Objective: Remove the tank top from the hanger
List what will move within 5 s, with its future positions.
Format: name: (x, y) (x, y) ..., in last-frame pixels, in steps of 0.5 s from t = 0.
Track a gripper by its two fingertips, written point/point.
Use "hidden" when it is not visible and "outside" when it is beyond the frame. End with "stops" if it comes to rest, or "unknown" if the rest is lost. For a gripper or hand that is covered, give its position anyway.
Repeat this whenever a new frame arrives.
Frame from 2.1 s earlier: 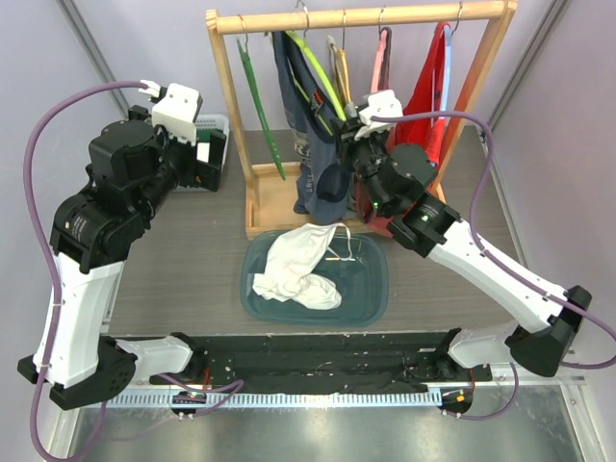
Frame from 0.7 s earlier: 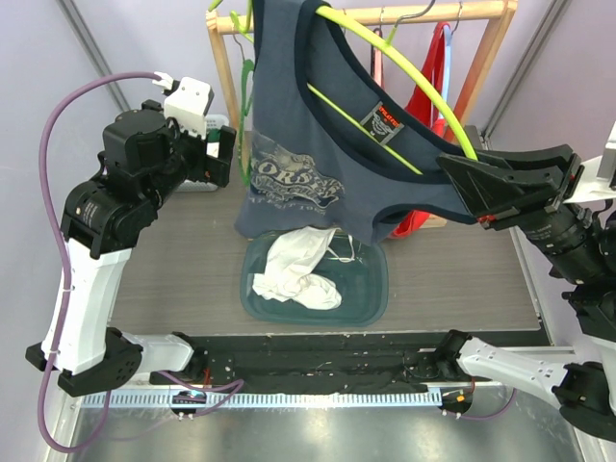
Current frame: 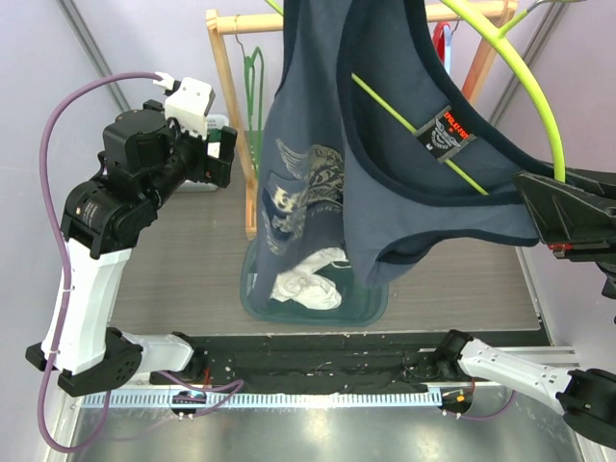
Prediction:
navy printed tank top: (371, 144) (362, 161) (349, 163) (331, 193) (321, 238) (319, 262) (316, 269) (314, 269) (312, 264) stops
lime green hanger: (438, 82) (407, 84) (382, 86) (344, 135) (314, 195) (305, 225) (301, 229) (302, 228) (297, 223) (291, 218) (288, 221)
robot's left gripper: (186, 136)/(233, 153) (187, 136)/(233, 153) (185, 136)/(232, 153) (203, 159)/(240, 194) (221, 162)/(243, 216) (252, 183)/(262, 232) (264, 193)/(267, 220) (265, 213)/(265, 216) stops
robot's right gripper: (509, 162)/(512, 154) (479, 159)/(483, 152) (451, 141)/(455, 135) (419, 178)/(423, 172) (346, 221)/(348, 216) (362, 238)/(364, 232) (350, 237)/(352, 232) (346, 237)/(348, 231) (351, 214)/(373, 186) (375, 213)/(403, 190) (367, 231)/(390, 215)

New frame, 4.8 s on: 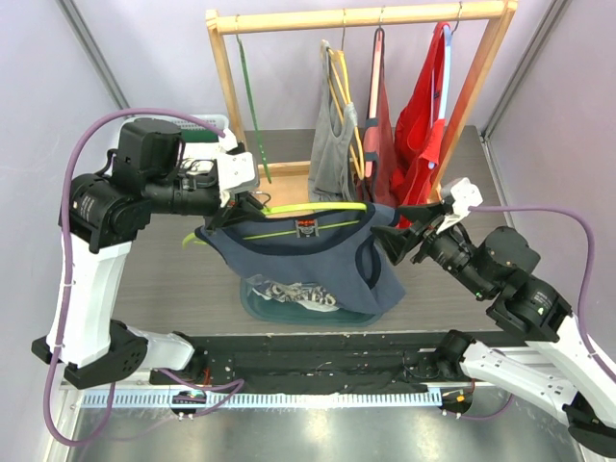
navy printed tank top: (309, 261) (308, 261) (307, 260) (308, 257) (310, 258) (312, 261) (299, 269) (303, 272) (304, 272) (304, 266) (306, 264)
lime green hanger: (289, 220) (286, 221) (286, 221) (287, 221) (290, 220) (293, 218) (291, 210) (305, 220) (316, 227) (333, 224) (338, 226)
robot's left gripper: (264, 211)/(264, 214) (264, 212)/(265, 214) (265, 212)/(265, 214) (265, 211)/(265, 214) (266, 212)/(266, 215) (266, 212)/(267, 215) (267, 203)/(268, 206) (282, 214)/(282, 217) (284, 215)/(284, 218) (266, 177)/(277, 225) (249, 201)/(268, 226)
robot's right gripper: (370, 226)/(395, 208) (373, 237)/(397, 222) (360, 243)/(372, 236) (373, 234)/(373, 234) (418, 217)/(419, 217) (397, 225)/(400, 225) (391, 232)/(414, 213) (347, 235)/(363, 204) (342, 237)/(342, 235) (353, 236)/(354, 233) (374, 249)/(376, 246)

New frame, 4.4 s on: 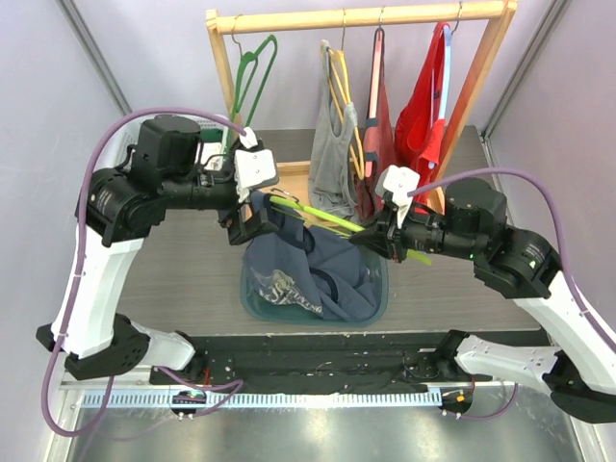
navy printed tank top: (304, 267) (306, 264) (307, 261) (305, 251) (303, 251) (306, 263) (308, 267) stops
lime green hanger: (332, 223) (337, 225) (342, 227) (346, 224) (377, 217) (392, 198) (354, 159) (336, 126) (323, 103) (311, 92) (299, 91)
robot's left gripper: (269, 181)/(278, 228) (247, 198)/(267, 226) (268, 203)/(288, 226) (274, 206)/(274, 207) (243, 166)/(244, 166) (284, 229)/(284, 229) (266, 261)/(266, 262) (252, 251)/(263, 280) (258, 202)/(283, 233) (258, 194)/(283, 229) (252, 185)/(276, 225)
robot's right gripper: (351, 236)/(353, 232) (374, 249)/(375, 246) (369, 247)/(371, 243) (369, 245)/(371, 242) (405, 257)/(407, 254) (439, 230)/(441, 226) (350, 179)/(354, 177) (347, 136)/(351, 135) (317, 116)/(321, 115) (310, 93)/(314, 93) (294, 100)/(298, 99)

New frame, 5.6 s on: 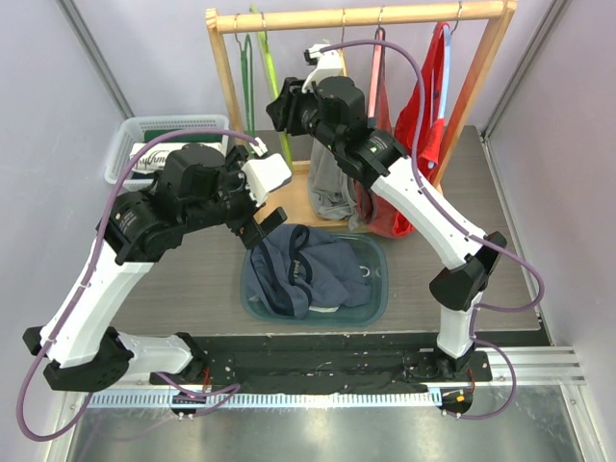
lime green hanger: (272, 82) (287, 99) (284, 98) (281, 97) (278, 96) (274, 96) (270, 96) (269, 94) (267, 93) (266, 92) (262, 94)
grey tank top: (332, 149) (332, 149) (333, 148) (334, 147) (334, 146) (331, 144) (331, 143) (338, 143) (346, 143) (355, 143) (366, 144)
yellow-orange hanger: (346, 108) (346, 108) (346, 104) (346, 101) (346, 98) (340, 98) (343, 100) (359, 107) (376, 113) (394, 117) (415, 117)
dark green hanger: (248, 101) (260, 104) (261, 104) (263, 104) (262, 104) (254, 104) (249, 103) (249, 101) stops
robot's right gripper: (268, 109)/(285, 107) (306, 90)/(335, 86) (327, 90)/(356, 88) (353, 98)/(387, 98) (360, 109)/(389, 108) (349, 116)/(362, 114) (352, 118)/(354, 118) (359, 102)/(361, 101) (373, 135)/(376, 134) (437, 166)/(439, 164) (448, 180)/(450, 177)

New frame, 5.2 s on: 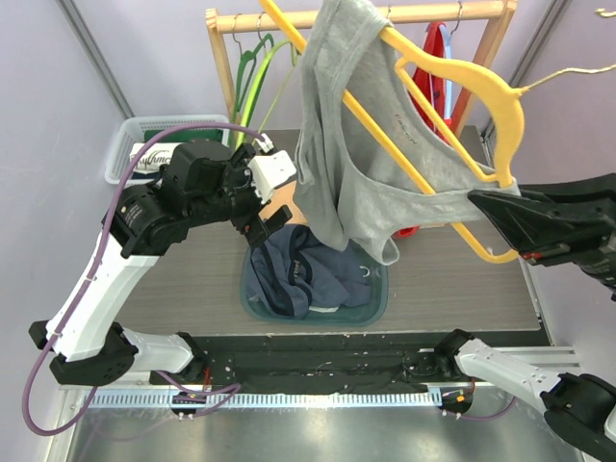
lime green hanger: (261, 94) (267, 87) (269, 83) (267, 85) (262, 91) stops
grey tank top: (371, 144) (339, 192) (329, 241) (325, 262) (321, 267) (316, 265) (315, 264) (315, 263) (315, 262) (316, 261) (323, 259)
yellow-orange hanger: (423, 117) (372, 142) (344, 196) (329, 222) (317, 230) (309, 228) (302, 225) (300, 223) (300, 222) (299, 223) (293, 225)
robot's left gripper: (261, 185)/(284, 225) (259, 181)/(282, 221) (241, 188)/(260, 235) (276, 192)/(282, 240) (294, 210)/(292, 234) (295, 221)/(295, 222) (290, 220)/(290, 221) (291, 218)/(291, 220) (290, 218)/(291, 219) (290, 218)/(291, 219) (286, 221)/(286, 223)
robot's right gripper: (467, 182)/(468, 178) (426, 184)/(428, 181) (380, 213)/(382, 211) (372, 241)/(373, 238) (363, 235)/(364, 232) (358, 230)/(359, 227) (374, 219)/(389, 196) (370, 242)/(381, 225) (356, 236)/(371, 220) (356, 223)/(357, 223) (389, 208)/(390, 208)

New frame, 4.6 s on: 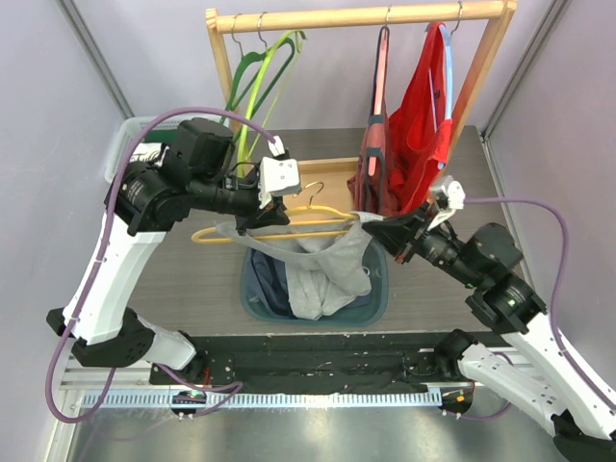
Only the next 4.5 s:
grey tank top: (317, 261) (324, 259) (324, 257) (315, 262) (310, 267) (310, 273) (309, 272) (310, 263) (309, 259) (311, 256)
yellow-orange hanger: (298, 223) (292, 224) (288, 219) (290, 216) (299, 219) (312, 234) (317, 236) (342, 228) (349, 225) (352, 222)
robot's left gripper: (289, 219)/(290, 220) (284, 219)/(284, 220) (275, 217)/(275, 218) (275, 211)/(275, 212) (289, 214)/(289, 215) (298, 229)/(298, 230) (297, 226)/(297, 228) (274, 165)/(294, 197) (272, 171)/(287, 193) (278, 190)/(294, 214)
robot's right gripper: (366, 222)/(367, 221) (390, 209)/(391, 209) (412, 208)/(413, 208) (386, 223)/(404, 217) (378, 249)/(393, 222) (351, 238)/(360, 210) (349, 234)/(349, 233) (370, 229)/(371, 228) (375, 226)/(375, 225) (376, 223)/(377, 222)

